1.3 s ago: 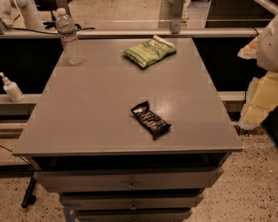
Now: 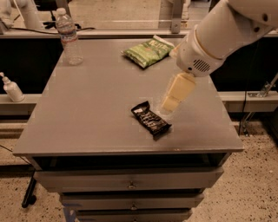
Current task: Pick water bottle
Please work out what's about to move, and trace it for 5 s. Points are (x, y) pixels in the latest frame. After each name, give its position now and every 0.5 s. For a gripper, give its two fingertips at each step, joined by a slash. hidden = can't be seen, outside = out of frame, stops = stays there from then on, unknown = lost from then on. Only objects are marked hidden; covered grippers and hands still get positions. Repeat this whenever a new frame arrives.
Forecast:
robot gripper: (164, 111)/(171, 54) (143, 103)/(156, 47) (131, 96)/(149, 45) (121, 88)/(146, 44) (110, 75)/(139, 39) (99, 67)/(129, 37) (88, 60)/(118, 33) (76, 54)/(106, 27) (62, 49)/(92, 22) (52, 47)/(79, 23) (53, 43)/(70, 27)

